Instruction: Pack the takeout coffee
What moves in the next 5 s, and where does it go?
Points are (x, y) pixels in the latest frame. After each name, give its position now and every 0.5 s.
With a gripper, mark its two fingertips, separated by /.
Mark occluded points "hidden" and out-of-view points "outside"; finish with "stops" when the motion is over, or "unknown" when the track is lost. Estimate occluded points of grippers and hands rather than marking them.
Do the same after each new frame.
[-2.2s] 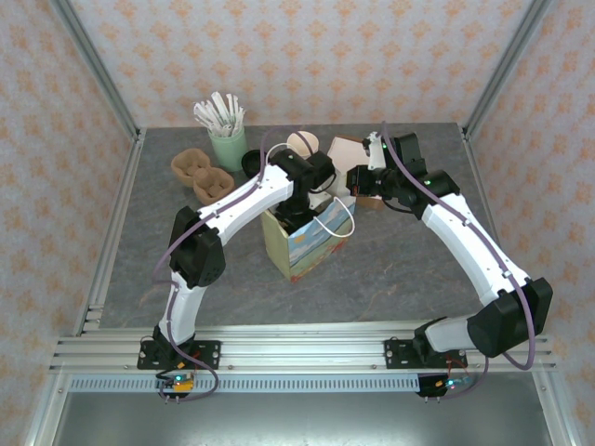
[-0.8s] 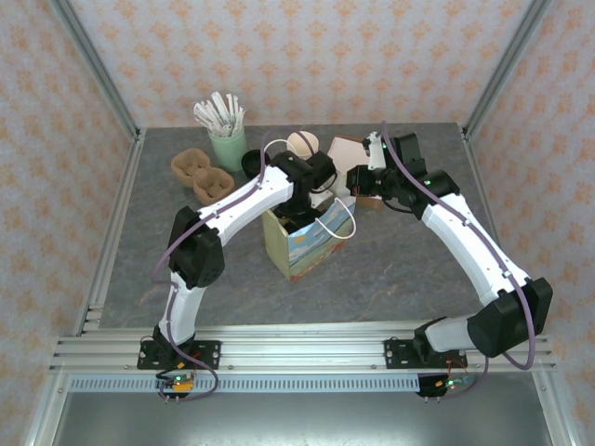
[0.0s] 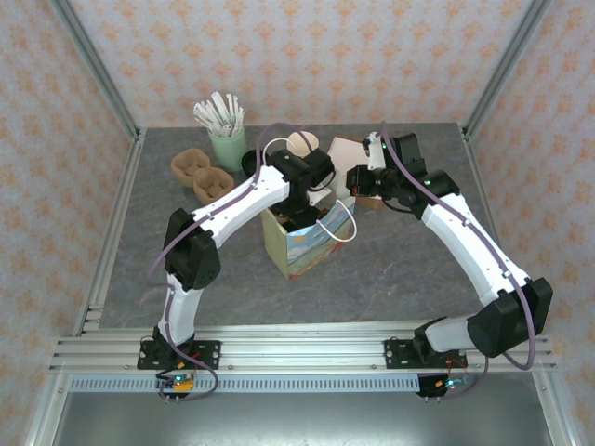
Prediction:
white wrapped straw: (216, 130) (216, 130) (216, 130) (216, 130) (216, 130) (216, 130) (216, 130) (214, 126) (232, 138) (263, 164) (289, 190)
robot's left gripper: (290, 219)/(314, 236) (290, 210)/(315, 227) (285, 189)/(313, 207) (276, 174)/(306, 192) (247, 160)/(279, 170) (180, 142)/(206, 132) (195, 114)/(209, 108) (197, 107)/(199, 106) (184, 92)/(184, 92) (221, 120)/(221, 121) (273, 171)/(273, 171)
robot's right gripper: (348, 180)/(348, 180) (348, 180)/(348, 180) (347, 179)/(347, 180) (342, 181)/(351, 181) (335, 159)/(359, 162) (341, 149)/(367, 153) (339, 151)/(365, 154) (339, 153)/(365, 156) (340, 155)/(366, 158) (361, 150)/(389, 154) (377, 154)/(406, 160)

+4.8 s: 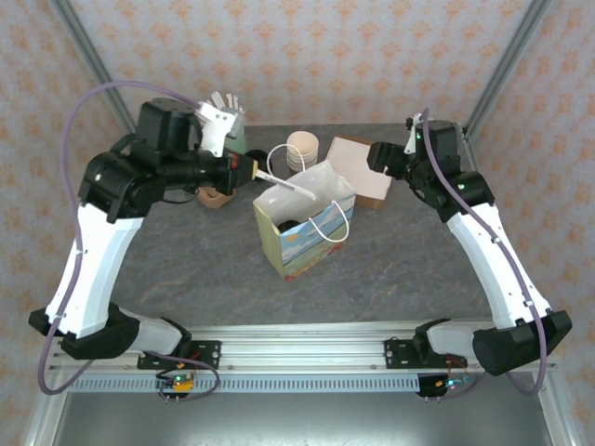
white wrapped straw: (283, 184) (297, 200) (295, 219) stops
robot's left gripper: (255, 165)/(255, 165) (295, 175)/(301, 177) (292, 152)/(307, 158) (280, 136)/(297, 143) (281, 143)/(297, 149) (279, 143)/(296, 149) (279, 144)/(295, 150) (279, 146)/(295, 152) stops
robot's right gripper: (376, 152)/(405, 157) (385, 157)/(413, 165) (388, 167)/(404, 174) (373, 166)/(387, 169) (373, 170)/(382, 172) (374, 170)/(374, 170) (373, 163)/(373, 163) (384, 153)/(396, 157) (382, 168)/(394, 172) (379, 171)/(388, 173) (379, 172)/(383, 174)

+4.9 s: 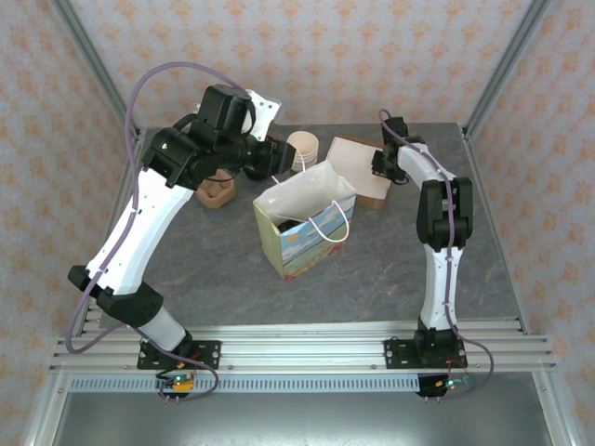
white paper napkin: (359, 167) (360, 166) (364, 161) (379, 140) (381, 115) (364, 106) (361, 107) (355, 121) (335, 155) (332, 177) (327, 186)
robot's left gripper: (275, 147)/(292, 154) (275, 147)/(291, 154) (271, 145)/(288, 152) (272, 138)/(288, 144) (278, 122)/(297, 127) (295, 103)/(318, 108) (313, 93)/(332, 92) (306, 92)/(328, 92) (245, 91)/(278, 95) (256, 132)/(282, 138) (260, 146)/(283, 152)
robot's right gripper: (379, 173)/(385, 174) (379, 171)/(380, 172) (380, 152)/(380, 152) (392, 132)/(392, 132) (402, 100)/(402, 100) (389, 99)/(389, 99) (385, 96)/(386, 96) (368, 105)/(368, 105) (349, 135)/(349, 135) (354, 152)/(354, 152) (347, 165)/(348, 165)

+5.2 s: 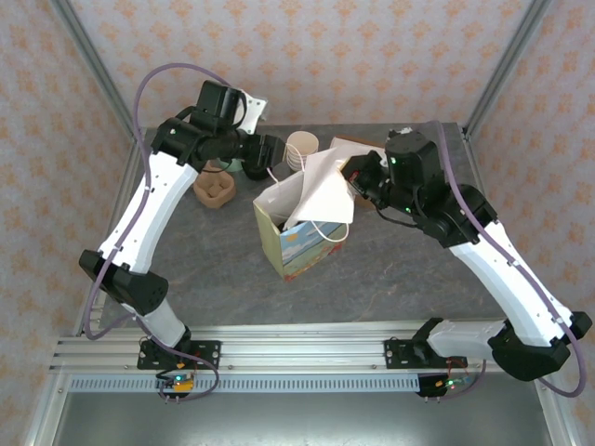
white paper napkin: (324, 189) (318, 193) (316, 198) (322, 190) (315, 198) (312, 204) (312, 204) (312, 207) (310, 206) (308, 203) (306, 201)
robot's left gripper: (257, 144)/(280, 151) (253, 142)/(277, 150) (253, 152)/(276, 158) (281, 182)/(307, 200) (318, 179)/(339, 202) (310, 184)/(312, 186) (303, 194)/(303, 195) (312, 194)/(312, 195) (309, 197)/(317, 207) (290, 163)/(305, 177) (158, 168)/(200, 163)
robot's right gripper: (345, 167)/(345, 167) (328, 173)/(332, 176) (312, 169)/(326, 175) (361, 139)/(377, 145) (393, 132)/(410, 138) (394, 141)/(411, 146) (392, 142)/(410, 147) (390, 145)/(407, 151) (389, 148)/(406, 153) (395, 152)/(421, 158) (433, 177)/(468, 193)

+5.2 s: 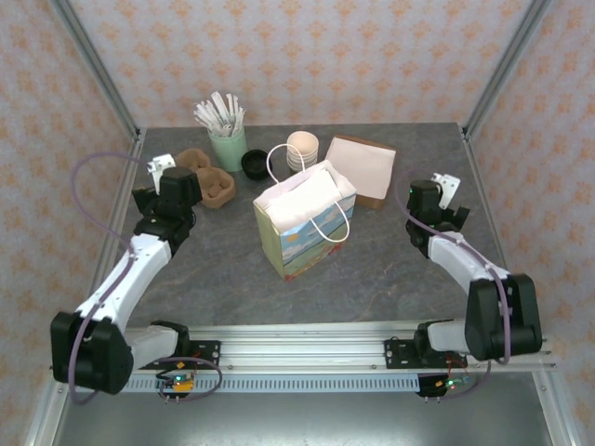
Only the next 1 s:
robot's left gripper: (145, 189)/(182, 178) (162, 200)/(196, 192) (168, 219)/(201, 212)
robot's right gripper: (428, 194)/(460, 207) (409, 206)/(440, 216) (406, 204)/(437, 213)

